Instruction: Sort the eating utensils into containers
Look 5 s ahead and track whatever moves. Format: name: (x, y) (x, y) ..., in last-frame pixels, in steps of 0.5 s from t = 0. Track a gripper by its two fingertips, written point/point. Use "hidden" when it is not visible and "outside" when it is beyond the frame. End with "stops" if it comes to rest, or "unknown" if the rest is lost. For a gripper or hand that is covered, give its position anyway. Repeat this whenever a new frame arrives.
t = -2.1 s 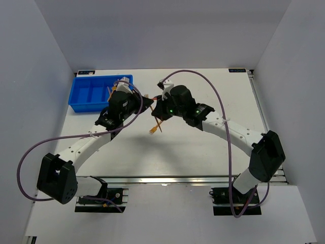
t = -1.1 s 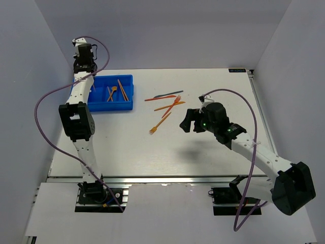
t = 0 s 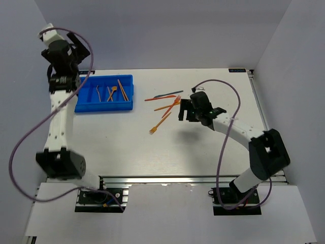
red-orange fork: (172, 106) (172, 106) (172, 106) (172, 106) (165, 107) (144, 114) (124, 109) (97, 90) (95, 85) (98, 92) (99, 93)
robot's left gripper: (65, 57)/(81, 46) (91, 124)/(107, 117) (90, 123)/(106, 116) (90, 123)/(107, 116) (112, 109)/(125, 104) (132, 106)/(140, 101) (133, 103)/(133, 103) (86, 68)/(87, 68) (86, 72)/(87, 72) (85, 78)/(92, 74) (68, 62)/(81, 51)
robot's right gripper: (180, 116)/(194, 116) (174, 101)/(180, 102) (169, 108)/(173, 109) (171, 107)/(172, 108) (167, 104)/(168, 104) (143, 118)/(143, 118) (134, 120)/(147, 112) (171, 113)/(186, 109) (172, 122)/(186, 118) (173, 122)/(186, 119) (163, 126)/(173, 117)

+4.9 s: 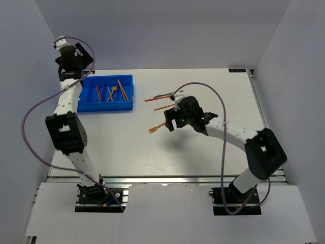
light orange fork: (162, 125) (162, 125) (161, 125) (158, 129) (155, 127) (149, 118) (100, 81) (96, 87) (97, 90) (97, 89) (94, 89)
robot's left gripper: (74, 66)/(86, 56) (82, 95)/(94, 84) (89, 105)/(102, 96) (129, 112)/(140, 106) (142, 114)/(149, 112) (141, 100)/(141, 100) (80, 62)/(80, 62) (82, 71)/(82, 71) (84, 74)/(92, 74) (76, 73)/(89, 70) (80, 82)/(88, 78)
robot's right gripper: (165, 125)/(178, 118) (160, 130)/(163, 119) (158, 129)/(158, 129) (154, 122)/(154, 122) (152, 123)/(152, 123) (149, 123)/(161, 117) (175, 125)/(187, 122) (173, 126)/(185, 123) (173, 127)/(185, 124) stops

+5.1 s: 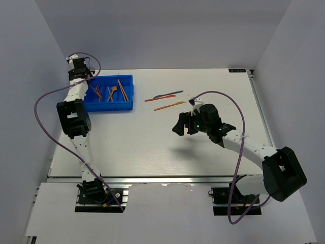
light orange fork: (94, 89) (94, 92) (97, 91) (99, 89) (100, 89) (100, 89) (100, 89) (101, 88) (103, 84) stops
robot's left gripper: (80, 83)/(88, 79) (86, 86)/(89, 84) (89, 83)/(90, 82) (93, 78)/(99, 76) (89, 77)/(98, 74) (93, 79)/(98, 77) (95, 82)/(97, 81) (93, 86)/(100, 84) (95, 82)/(99, 80) (98, 79)/(103, 78) (99, 81)/(105, 79)

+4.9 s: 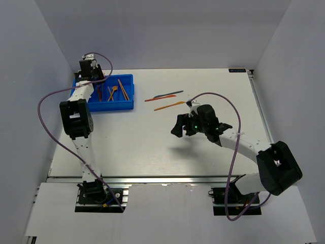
light orange fork: (103, 85) (101, 90) (101, 90) (101, 91) (100, 91) stops
robot's left gripper: (99, 80)/(104, 79) (100, 81)/(104, 80) (101, 81)/(102, 80) (100, 82)/(101, 82) (98, 85)/(99, 84) (95, 81)/(96, 81) (95, 85)/(96, 85) (91, 87)/(98, 85) (102, 67)/(118, 64) (159, 96)/(168, 103) (162, 104)/(168, 110)
robot's right gripper: (171, 131)/(183, 128) (172, 131)/(183, 128) (172, 132)/(183, 128) (172, 132)/(183, 128) (171, 132)/(183, 129) (171, 132)/(182, 128) (171, 131)/(182, 128) (171, 131)/(182, 128) (183, 123)/(197, 122) (191, 126)/(206, 125) (190, 131)/(205, 129)

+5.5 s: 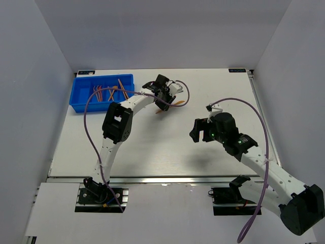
light orange knife: (170, 107) (168, 107) (154, 82) hidden hidden hidden (83, 95) stops
red-orange knife: hidden (160, 98) (160, 98) (160, 98) (160, 98) (160, 98) (160, 98) (160, 98) (160, 98) (161, 101) (165, 110)
dark blue knife: (168, 94) (168, 94) (168, 94) (168, 94) (168, 94) (168, 94) (168, 94) (168, 94) (168, 94) (166, 91) (164, 86)
robot's left gripper: (164, 107)/(167, 110) (165, 112)/(165, 112) (149, 88)/(149, 88) (86, 83)/(87, 83) (82, 90)/(82, 90) (76, 92)/(84, 90) (98, 57)/(114, 57) (151, 93)/(159, 100) (150, 97)/(156, 102) (153, 100)/(154, 101) (162, 116)/(162, 116)
robot's right gripper: (190, 133)/(204, 130) (191, 132)/(205, 129) (191, 132)/(205, 128) (185, 136)/(198, 132) (183, 138)/(195, 133) (182, 139)/(194, 133) (185, 135)/(197, 131) (187, 135)/(200, 131) (185, 136)/(198, 132) stops

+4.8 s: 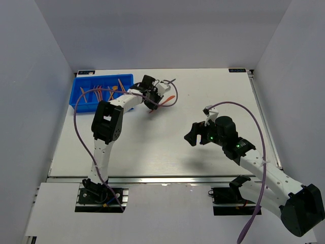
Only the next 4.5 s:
red-orange knife: (162, 104) (167, 114) (168, 118) (168, 118) (168, 118) (165, 115) (162, 110) hidden hidden (84, 94)
robot's left gripper: (157, 109)/(157, 109) (150, 98)/(150, 98) (149, 90)/(159, 92) (161, 112)/(170, 117) (160, 121)/(166, 125) (164, 124)/(164, 124) (157, 114)/(157, 114) (100, 88)/(100, 88) (78, 90)/(78, 90) (80, 89)/(80, 89)

